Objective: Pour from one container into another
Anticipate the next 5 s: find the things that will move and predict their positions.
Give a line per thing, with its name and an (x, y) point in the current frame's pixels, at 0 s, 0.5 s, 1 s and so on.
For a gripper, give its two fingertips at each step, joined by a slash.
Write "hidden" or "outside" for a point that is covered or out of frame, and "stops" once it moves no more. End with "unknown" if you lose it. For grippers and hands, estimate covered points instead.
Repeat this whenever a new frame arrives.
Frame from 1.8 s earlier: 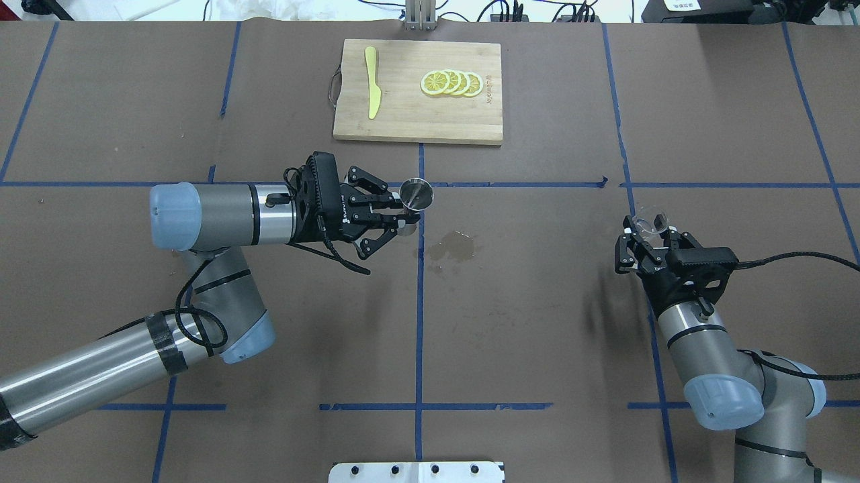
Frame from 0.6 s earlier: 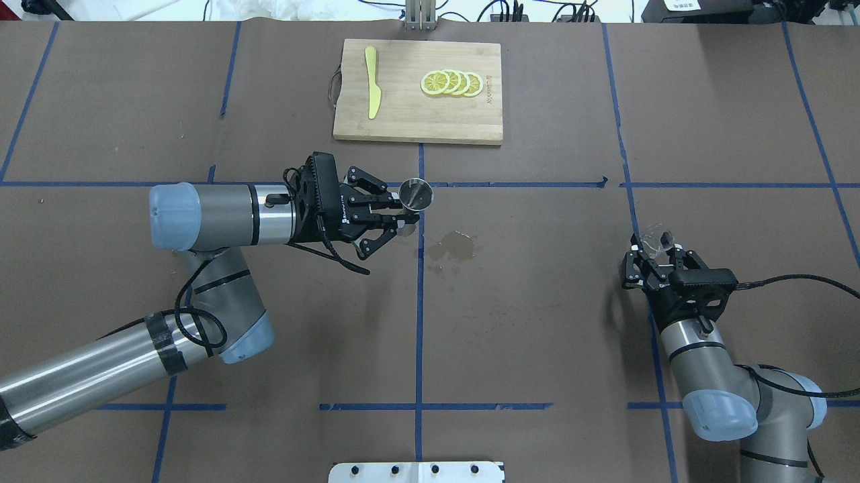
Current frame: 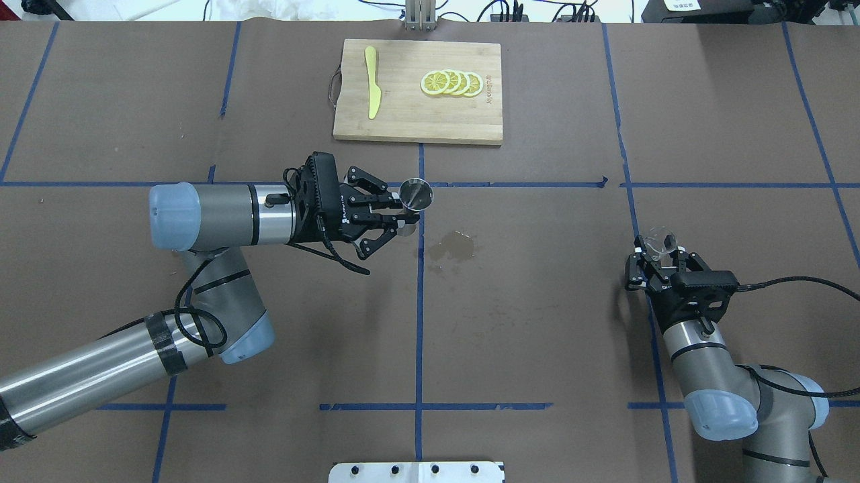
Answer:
robot's right gripper: (638, 235)/(665, 235) (640, 236)/(667, 236) (641, 237)/(667, 237) (636, 239)/(674, 238) (630, 241)/(680, 241) (626, 239)/(676, 239) (622, 238)/(671, 238) (625, 238)/(674, 238) (640, 238)/(691, 238) (632, 230)/(684, 229) (637, 218)/(691, 214)

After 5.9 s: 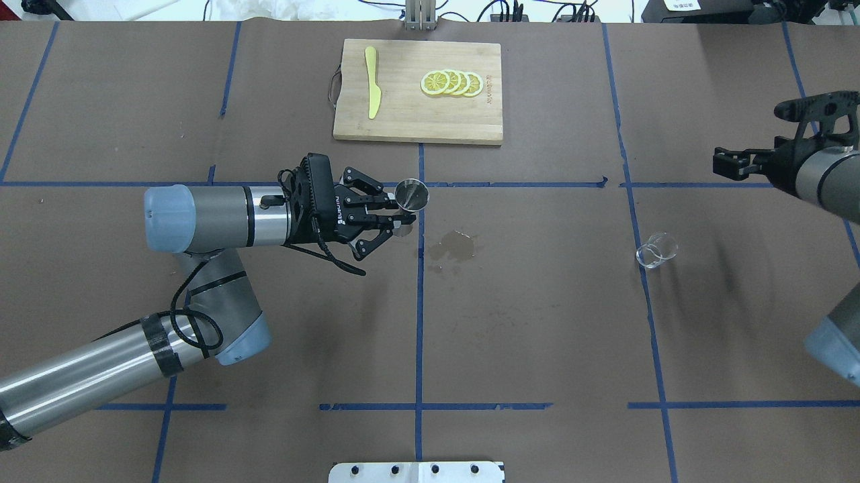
steel double-cone jigger: (408, 207) (408, 206) (408, 206) (405, 197) (385, 178) (322, 158) (241, 134) (162, 102) (128, 110) (107, 128) (88, 147)
robot's left gripper: (413, 207)/(415, 219) (413, 206)/(415, 218) (413, 205)/(416, 217) (411, 199)/(414, 211) (393, 179)/(397, 191) (332, 157)/(336, 168) (252, 141)/(259, 151) (170, 101)/(179, 108) (134, 106)/(145, 110) (127, 143)/(139, 146) (100, 151)/(112, 153)
robot's right gripper: (723, 149)/(779, 139) (834, 128)/outside outside outside outside outside outside outside outside outside outside

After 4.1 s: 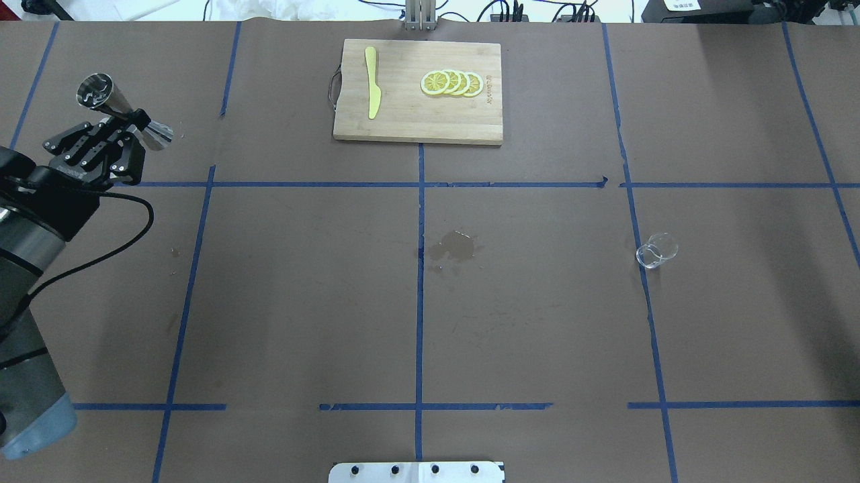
steel double-cone jigger: (124, 111) (104, 131) (85, 150) (89, 170) (108, 195) (117, 212) (131, 230) (145, 249) (152, 263) (156, 268) (157, 269)
robot's left gripper: (135, 112)/(146, 115) (125, 145)/(137, 148) (96, 151)/(108, 153) (90, 165)/(103, 166) (114, 194)/(126, 195) (121, 209)/(133, 211) (139, 230)/(151, 233) (151, 247)/(162, 250) (158, 259)/(169, 262) (161, 264)/(172, 267) (162, 265)/(173, 268)

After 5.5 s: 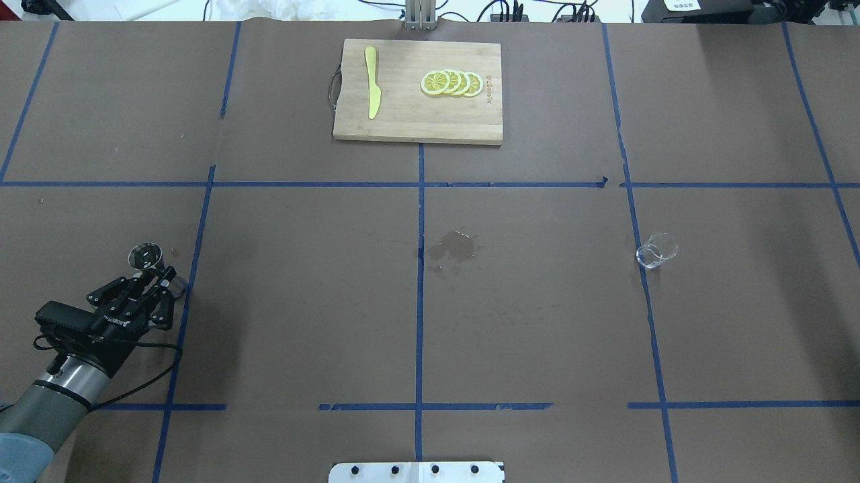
robot's left gripper: (160, 265)/(174, 269) (161, 265)/(173, 268) (160, 264)/(171, 267) (160, 262)/(171, 265) (153, 254)/(164, 256) (149, 252)/(161, 254) (159, 264)/(170, 266) stops

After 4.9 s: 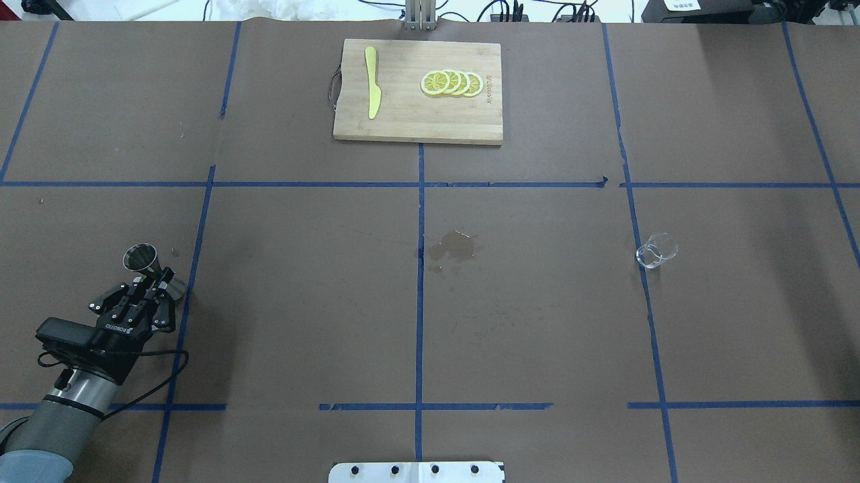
robot's left gripper: (159, 267)/(171, 270) (159, 268)/(171, 270) (154, 264)/(166, 266) (144, 260)/(156, 262) (150, 260)/(162, 262) (152, 261)/(167, 264) (151, 262)/(169, 265) (148, 262)/(171, 266) (136, 263)/(178, 270) (127, 254)/(177, 261) (105, 238)/(158, 248)

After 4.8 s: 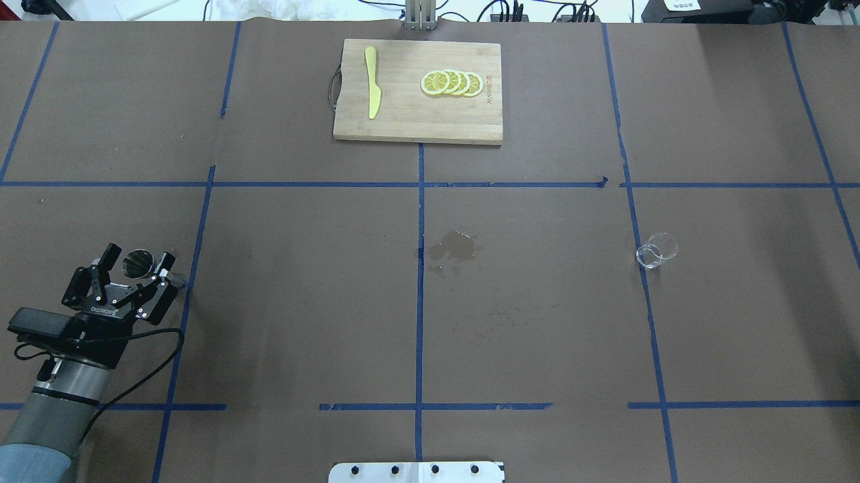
robot's left gripper: (118, 245)/(169, 254) (89, 221)/(144, 237) (35, 162)/(92, 196) outside/(37, 155) outside outside outside outside outside stops

